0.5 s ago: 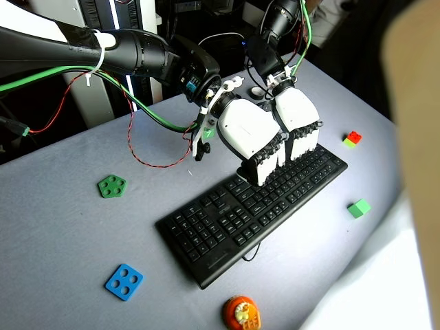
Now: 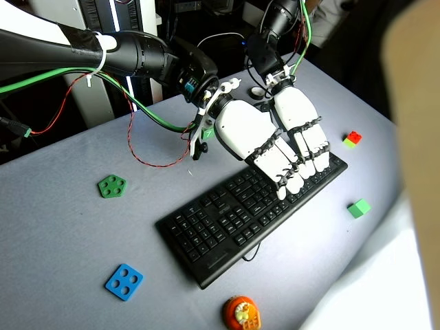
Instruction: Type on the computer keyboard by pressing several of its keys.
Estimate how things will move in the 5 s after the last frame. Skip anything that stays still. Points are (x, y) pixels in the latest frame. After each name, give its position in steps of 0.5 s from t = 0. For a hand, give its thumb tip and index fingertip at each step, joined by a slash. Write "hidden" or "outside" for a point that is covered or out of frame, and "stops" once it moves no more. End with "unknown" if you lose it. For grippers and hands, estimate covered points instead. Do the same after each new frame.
left white robot hand: (280, 146)/(305, 177) (280, 150)/(299, 179) (280, 155)/(292, 181) (280, 159)/(286, 183) (281, 159)/(287, 182) (282, 159)/(288, 180) (283, 156)/(289, 180) (287, 147)/(296, 174) (286, 133)/(296, 161) (280, 130)/(290, 159) (278, 129)/(288, 156)
right white robot hand: (279, 143)/(311, 174) (280, 145)/(309, 173) (281, 147)/(308, 172) (281, 149)/(306, 171) (283, 150)/(309, 171) (286, 149)/(313, 170) (289, 148)/(316, 170) (292, 147)/(324, 169) (291, 142)/(325, 165) (280, 143)/(309, 167) (275, 146)/(300, 171)

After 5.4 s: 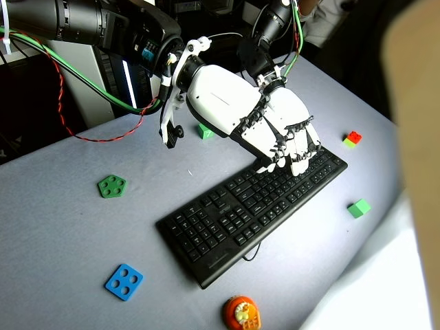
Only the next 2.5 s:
right white robot hand: (272, 148)/(296, 175) (273, 149)/(298, 176) (275, 152)/(300, 179) (277, 154)/(303, 181) (283, 150)/(313, 177) (289, 145)/(322, 172)

